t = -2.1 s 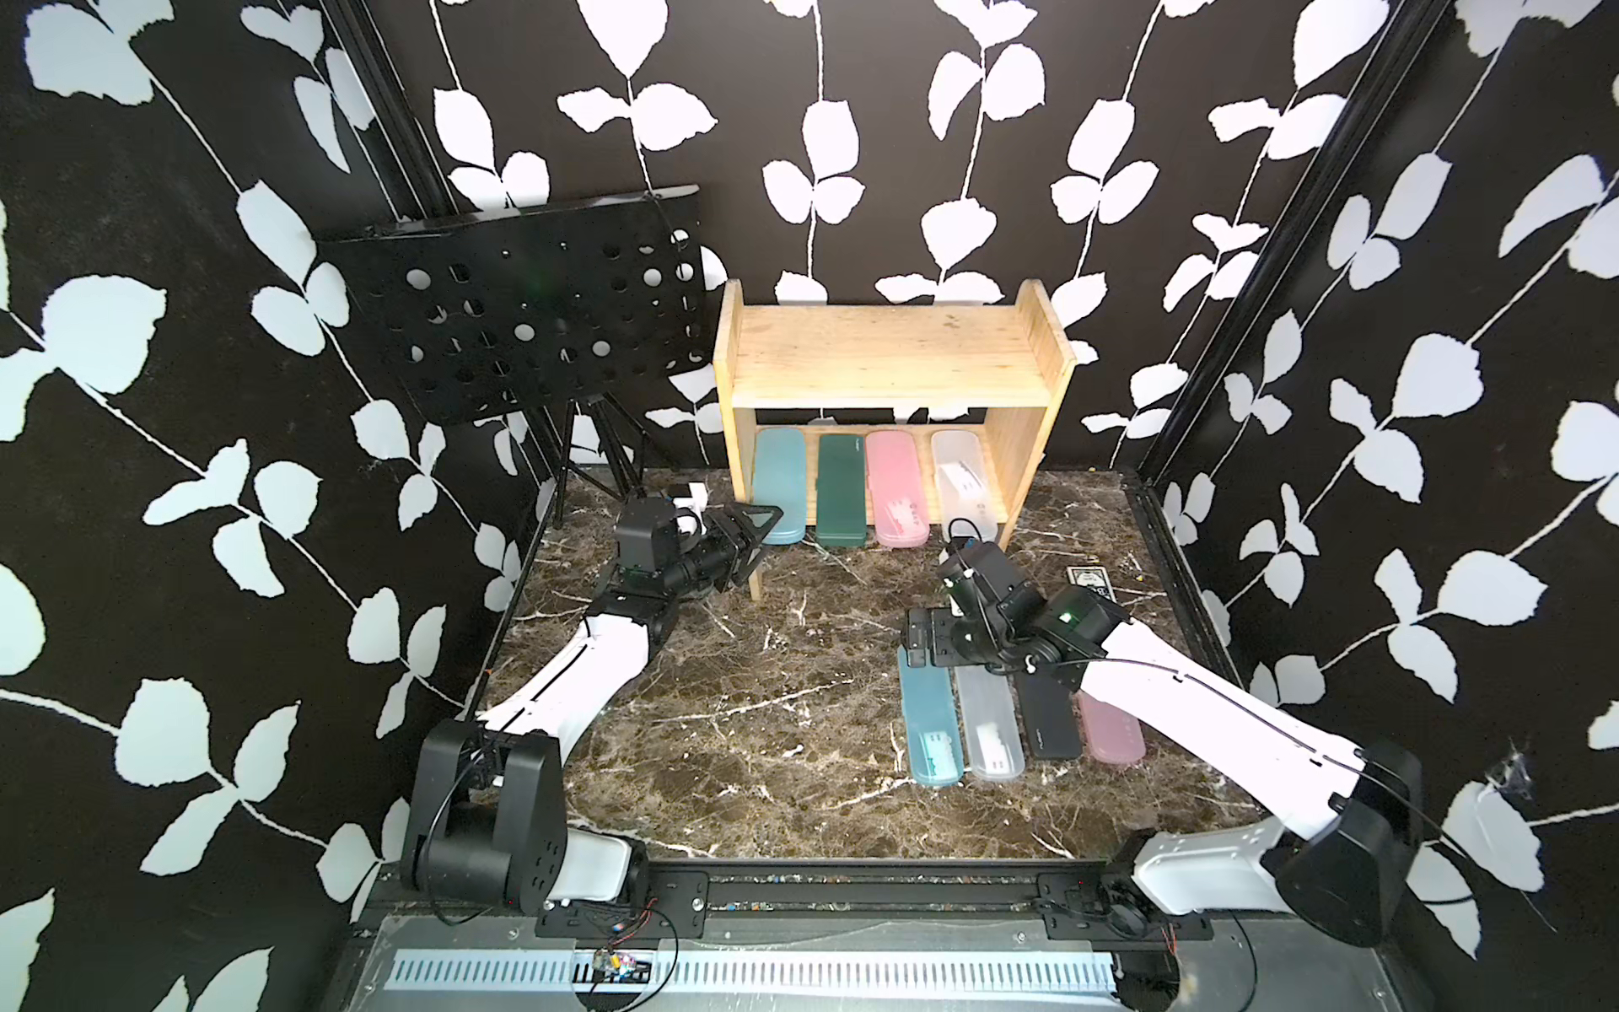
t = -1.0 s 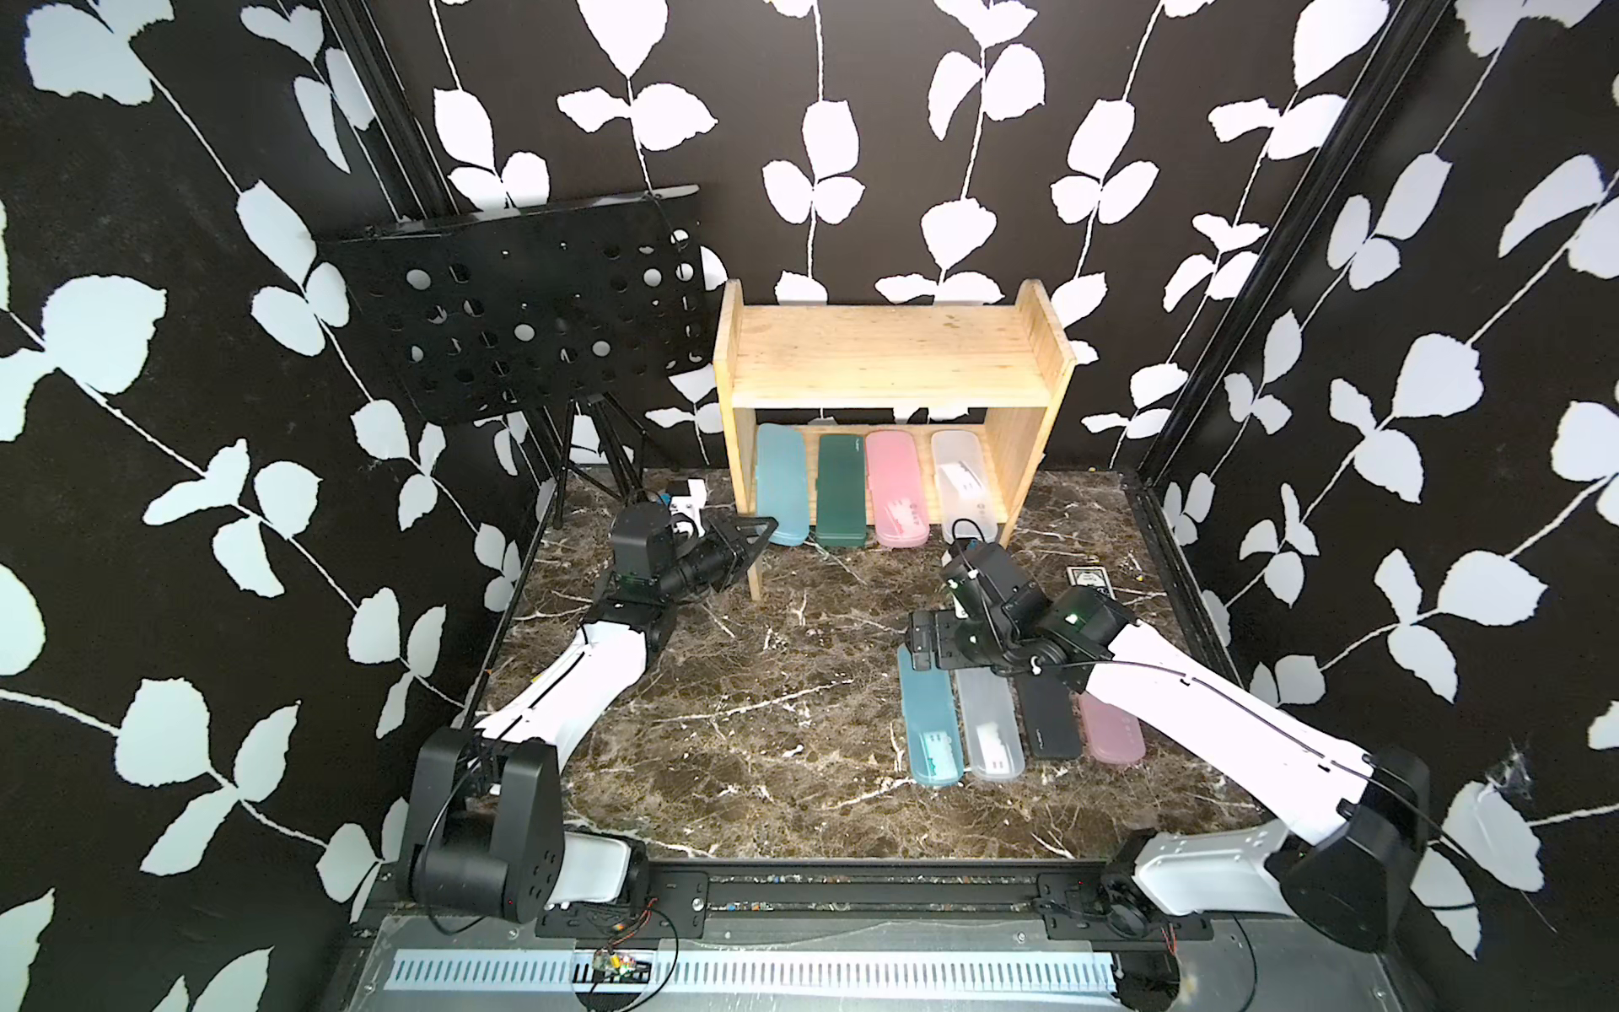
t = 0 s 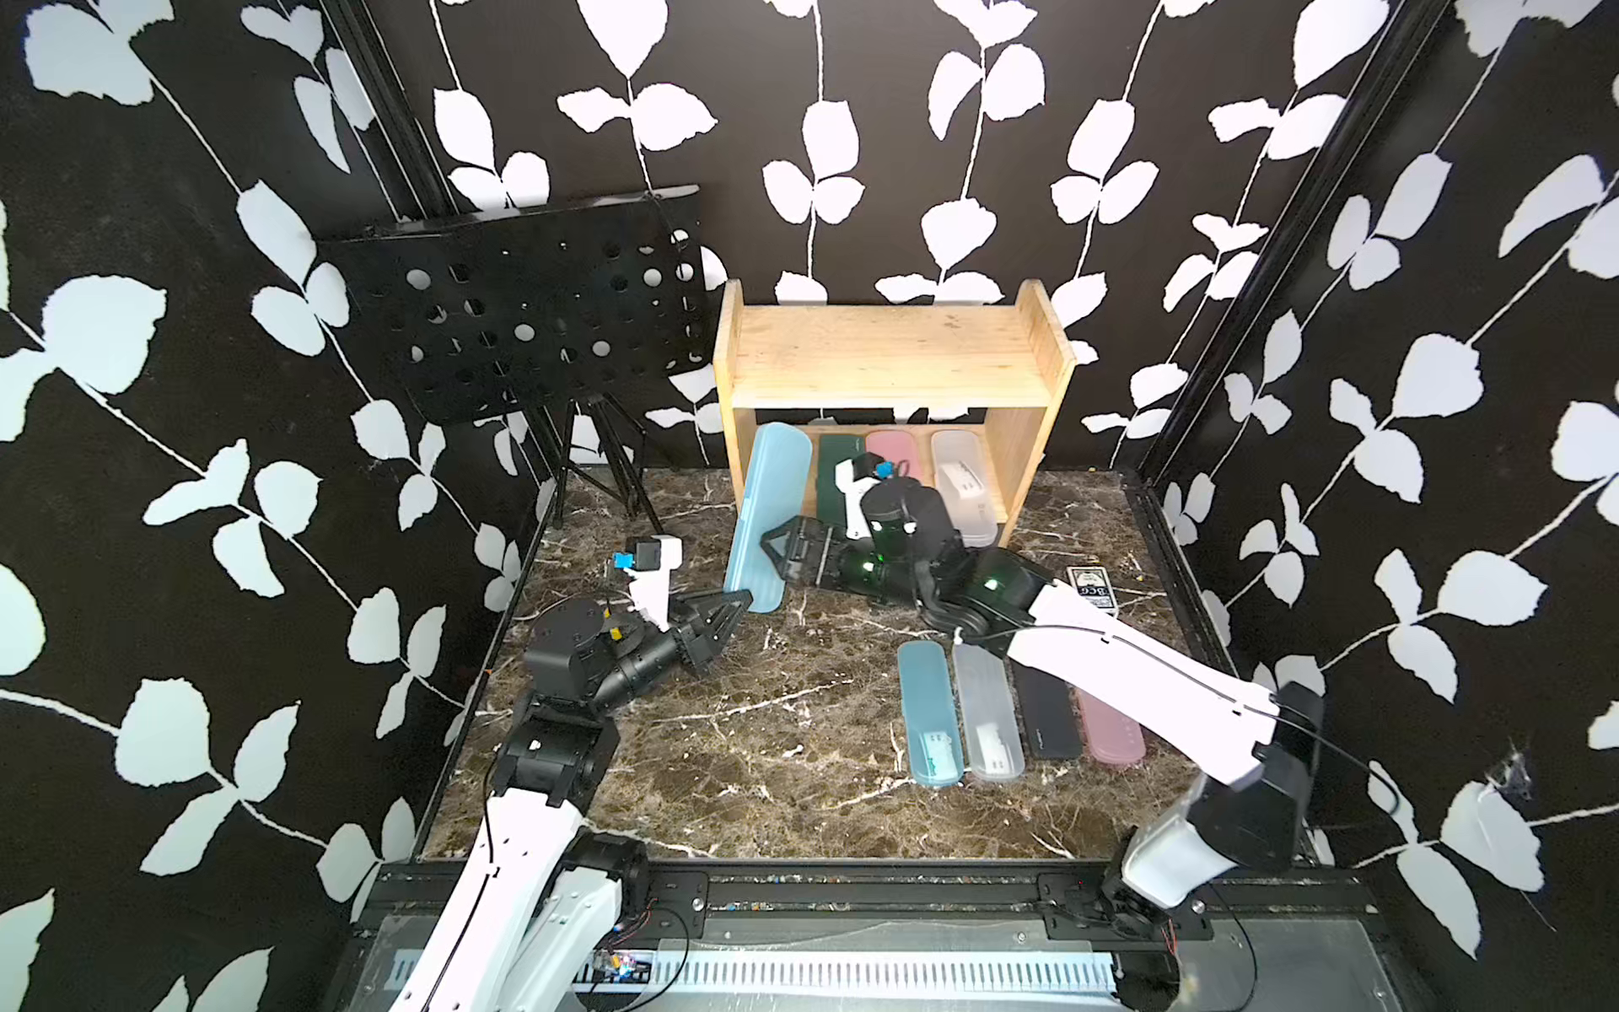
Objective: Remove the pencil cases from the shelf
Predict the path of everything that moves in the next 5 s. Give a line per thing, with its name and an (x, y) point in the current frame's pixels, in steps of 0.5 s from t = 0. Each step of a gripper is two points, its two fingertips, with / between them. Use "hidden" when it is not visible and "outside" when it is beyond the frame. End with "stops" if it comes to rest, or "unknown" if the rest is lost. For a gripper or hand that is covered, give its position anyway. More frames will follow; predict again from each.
light blue pencil case: (766, 516) (765, 523) (789, 556) (850, 674) (857, 712) (875, 719) stops
robot's left gripper: (744, 593)/(749, 596) (741, 598)/(747, 601) (707, 587)/(755, 602) (701, 581)/(751, 584) (703, 581)/(754, 583) (705, 583)/(756, 584) (705, 583)/(756, 584) (722, 588)/(765, 579) (790, 567)/(812, 534) (824, 545)/(838, 515) (833, 534)/(847, 510)
robot's right gripper: (763, 540)/(820, 554) (730, 527)/(782, 538) (757, 564)/(808, 565) (829, 697)/(883, 690) (826, 718)/(877, 711) (848, 723)/(898, 718) (844, 726)/(900, 719) (840, 701)/(904, 692) (912, 608)/(979, 616) (937, 616)/(1005, 626) (941, 616)/(1009, 626)

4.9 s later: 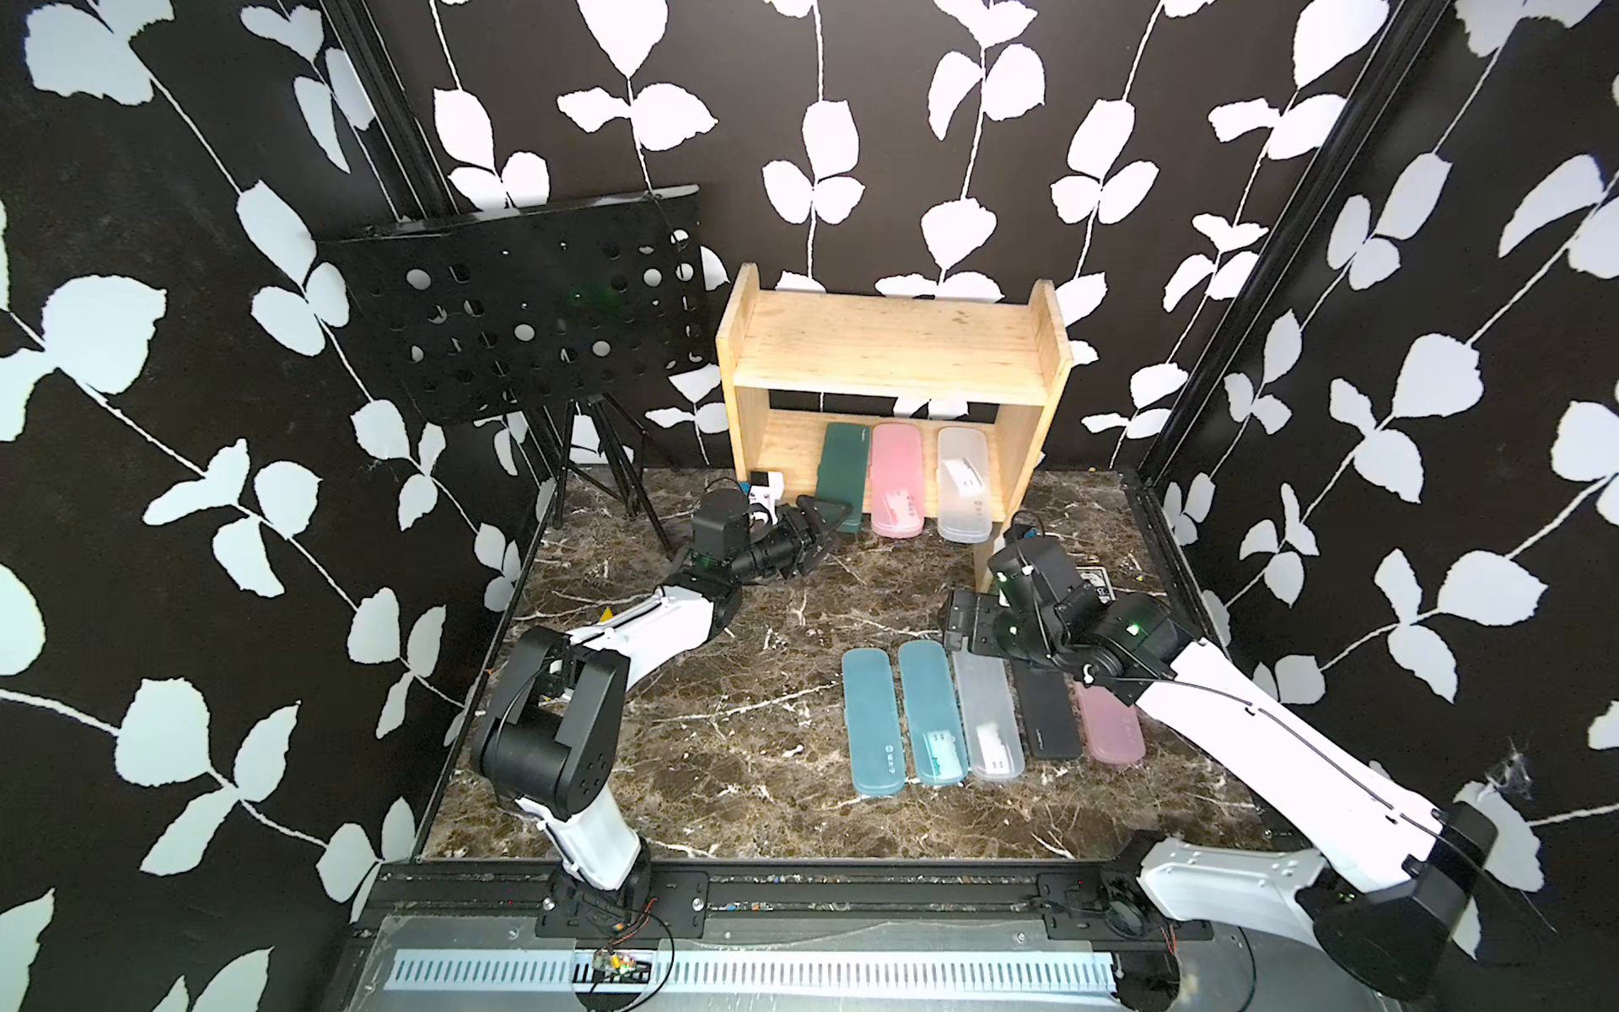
dark green pencil case: (840, 478) (840, 478) (855, 476) (819, 502) (792, 529) (783, 544) (794, 576) (820, 664) (814, 712) (825, 720) (827, 724)
robot's left gripper: (837, 535)/(850, 508) (831, 518)/(843, 499) (843, 515)/(848, 507) (799, 553)/(809, 553) (765, 589)/(777, 592) (755, 599)/(767, 603) (723, 604)/(777, 614) (677, 600)/(743, 601) (684, 607)/(750, 609) (682, 608)/(748, 610) (703, 608)/(765, 608)
robot's right gripper: (941, 616)/(1009, 625) (940, 622)/(1007, 631) (936, 624)/(1003, 633) (885, 602)/(947, 606) (775, 546)/(834, 555) (742, 545)/(796, 554) (766, 567)/(811, 569) (787, 676)/(835, 672) (783, 714)/(830, 710) (801, 724)/(848, 718) (791, 700)/(856, 689)

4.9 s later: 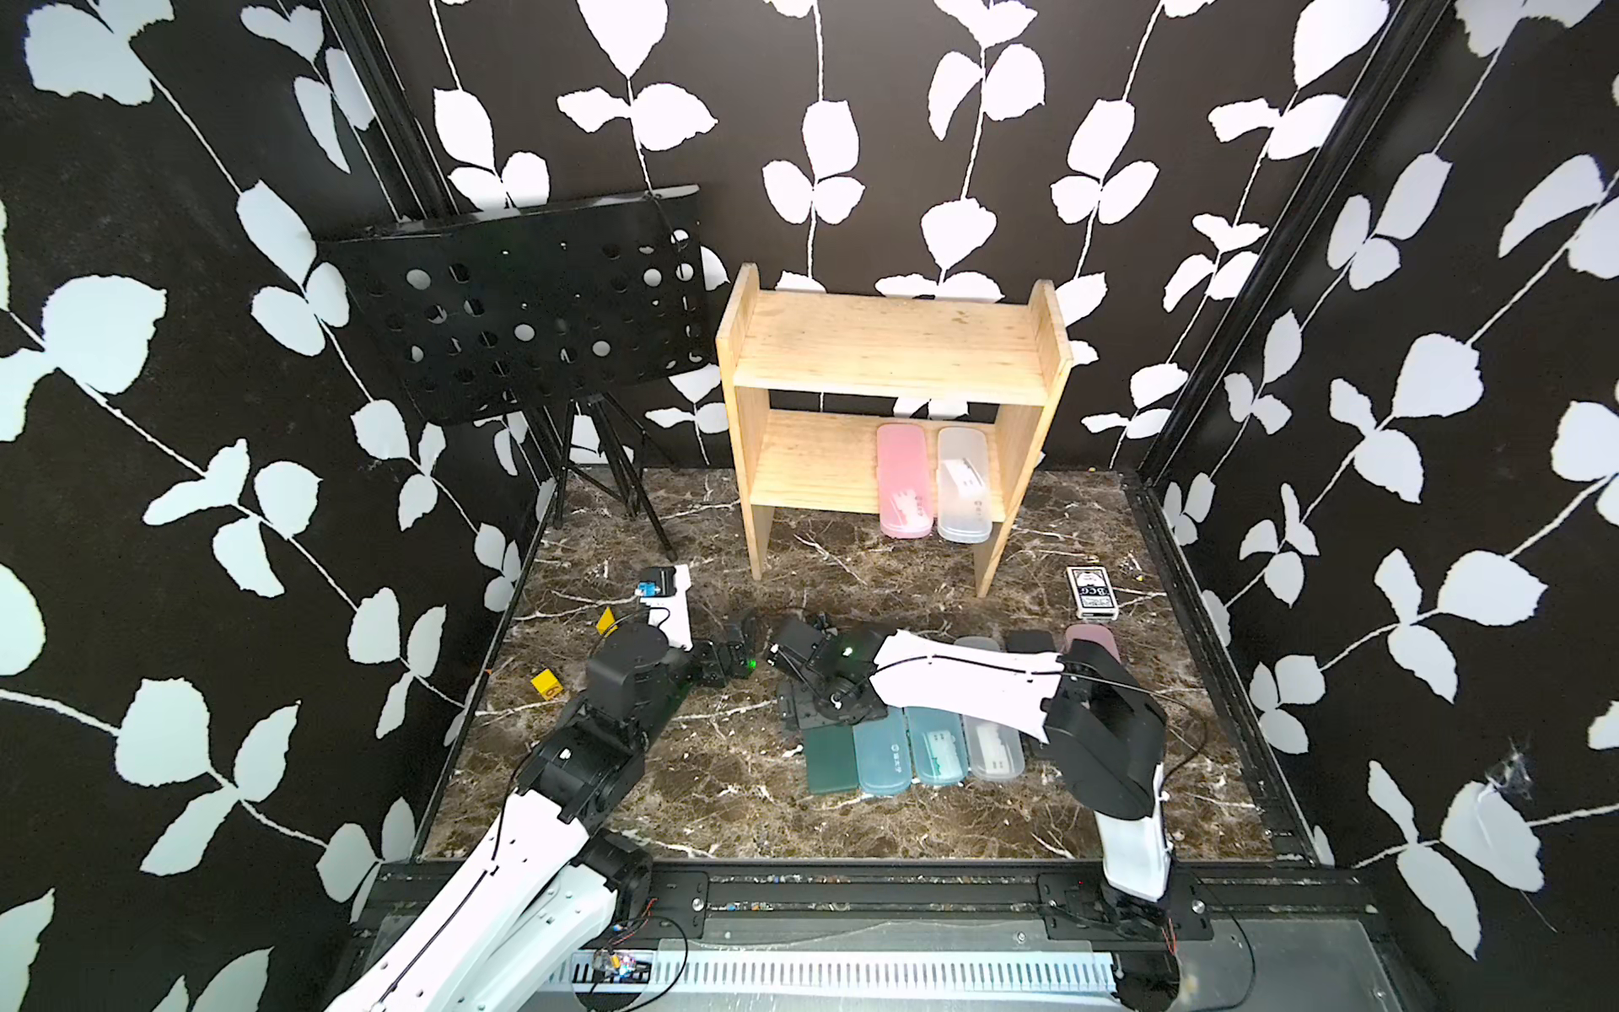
pink pencil case: (906, 478) (906, 478) (906, 478) (906, 478) (908, 471) (870, 492) (828, 507) (809, 511) (809, 515) (789, 602) (766, 680)
robot's left gripper: (692, 610)/(756, 612) (795, 567)/(840, 553) (869, 553)/(902, 529) (892, 529)/(913, 509) (899, 519)/(904, 514) (874, 543)/(879, 540) (812, 578)/(819, 580) (796, 583)/(803, 584) (794, 587)/(808, 591) (645, 596)/(719, 596) (597, 623)/(679, 616)
robot's right gripper: (793, 715)/(856, 705) (924, 588)/(992, 600) (1017, 581)/(1086, 605) (1026, 589)/(1094, 613) (1023, 590)/(1091, 613) (978, 577)/(1043, 592) (834, 518)/(892, 531) (775, 504)/(831, 515) (775, 511)/(820, 517) (787, 582)/(835, 585) (726, 687)/(777, 684)

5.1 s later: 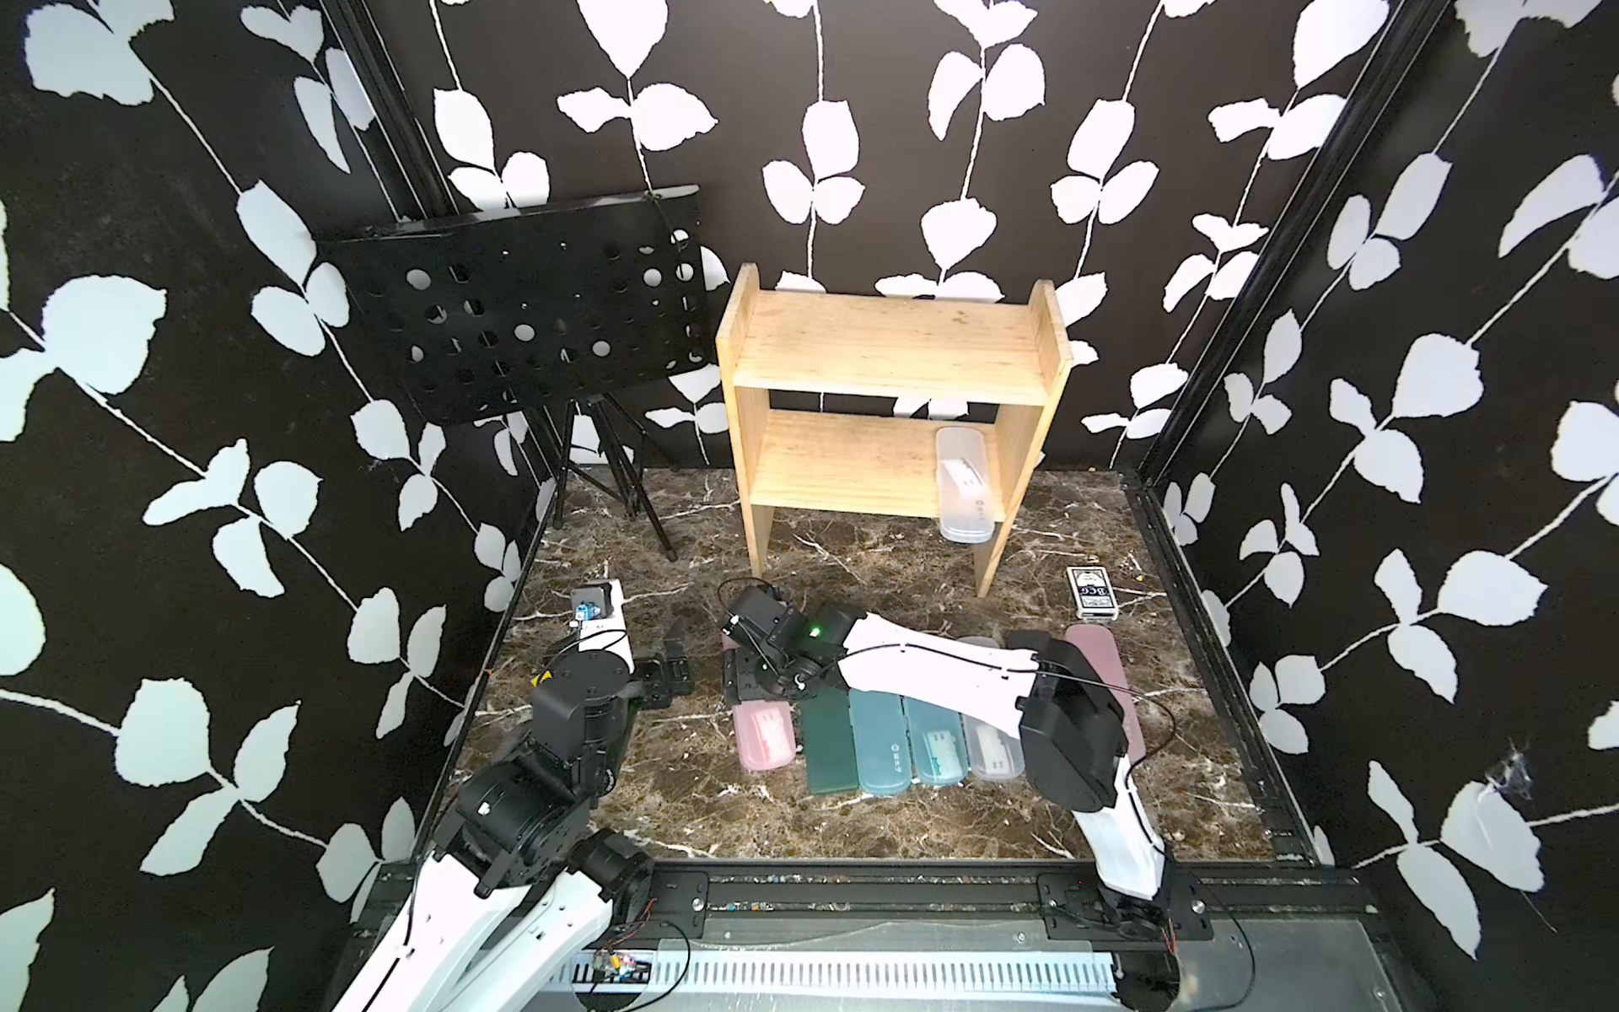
clear pencil case: (964, 483) (964, 483) (964, 483) (964, 483) (964, 483) (964, 483) (949, 493) (916, 514) (884, 535) (833, 547) (816, 555)
robot's left gripper: (603, 628)/(683, 621) (626, 643)/(702, 640) (629, 646)/(704, 644) (676, 625)/(746, 623) (871, 566)/(914, 549) (933, 527)/(966, 506) (950, 533)/(971, 516) (973, 525)/(978, 521) (894, 593)/(902, 593) (820, 615)/(829, 619) (809, 631)/(823, 639)
robot's right gripper: (727, 685)/(778, 683) (732, 691)/(783, 689) (734, 693)/(793, 692) (773, 636)/(839, 638) (1016, 552)/(1085, 581) (1030, 567)/(1095, 597) (1033, 569)/(1098, 599) (1032, 571)/(1096, 601) (949, 564)/(1007, 582) (805, 558)/(863, 564) (787, 557)/(834, 559)

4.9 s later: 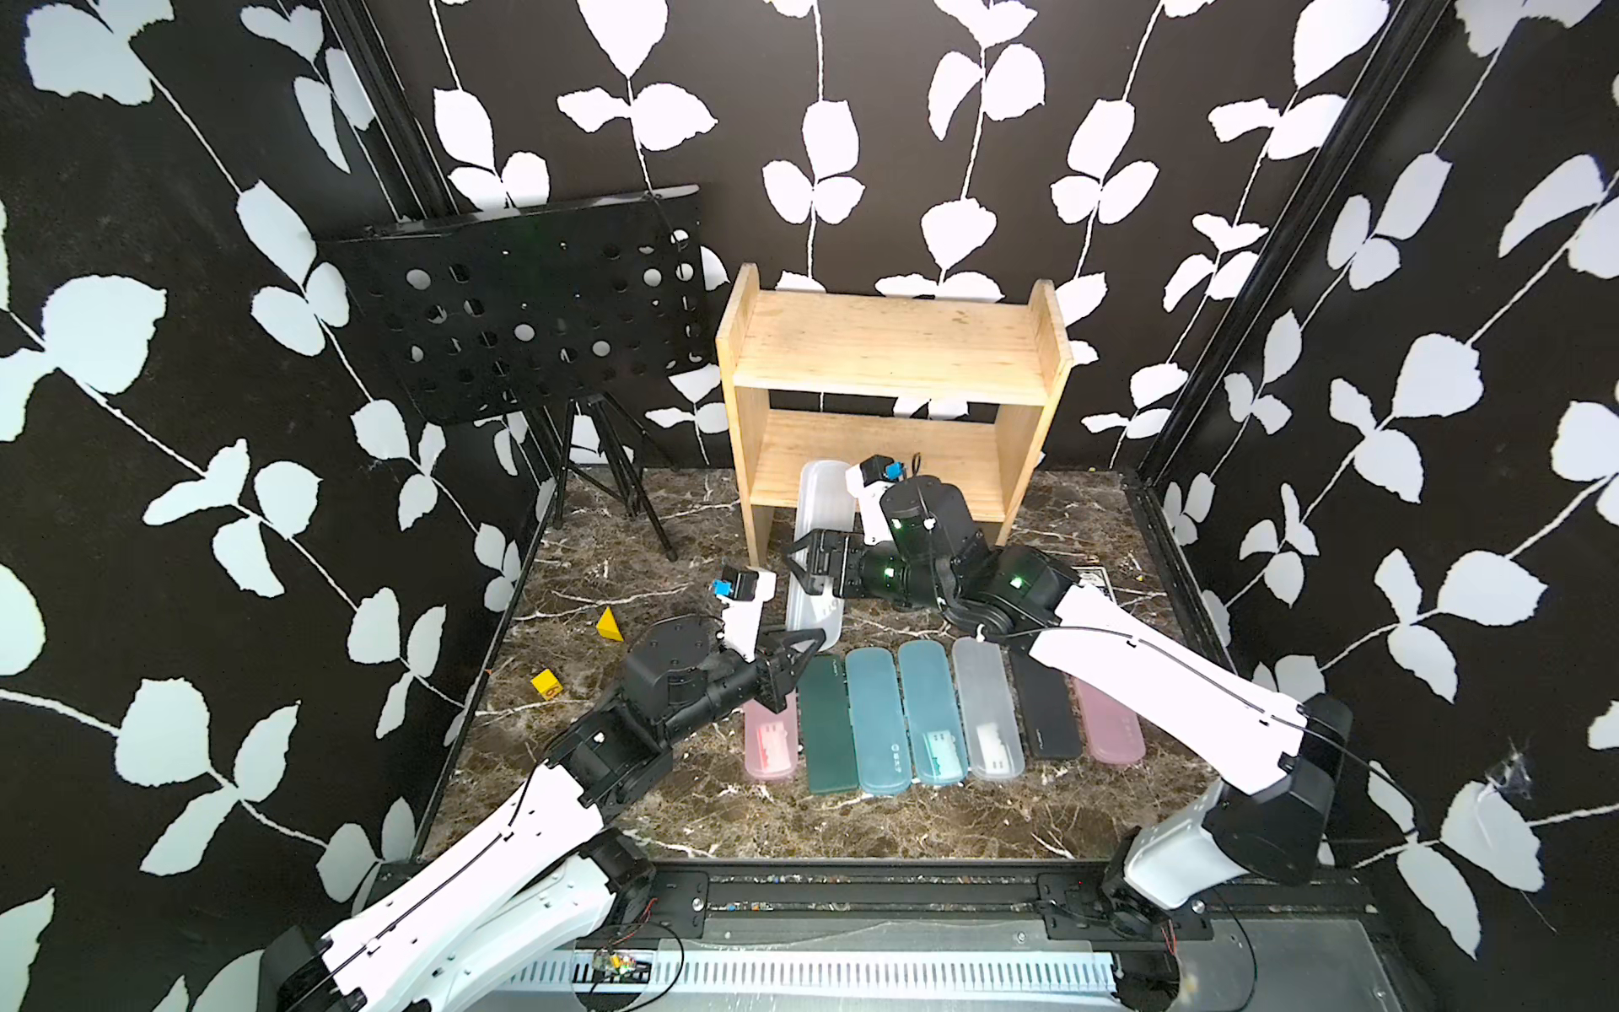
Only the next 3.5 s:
clear pencil case: (820, 554) (804, 559) (693, 676) (698, 704) stops
robot's left gripper: (814, 631)/(823, 635) (682, 626)/(752, 629) (510, 622)/(608, 602) (507, 636)/(605, 621) (531, 631)/(625, 621) (579, 601)/(657, 593) (611, 620)/(675, 619) (624, 605)/(686, 606)
robot's right gripper: (783, 555)/(837, 559) (771, 557)/(821, 561) (663, 673)/(715, 669) (668, 693)/(722, 692) (672, 689)/(734, 687) (887, 566)/(957, 566) (1045, 590)/(1118, 593) (1038, 616)/(1102, 613)

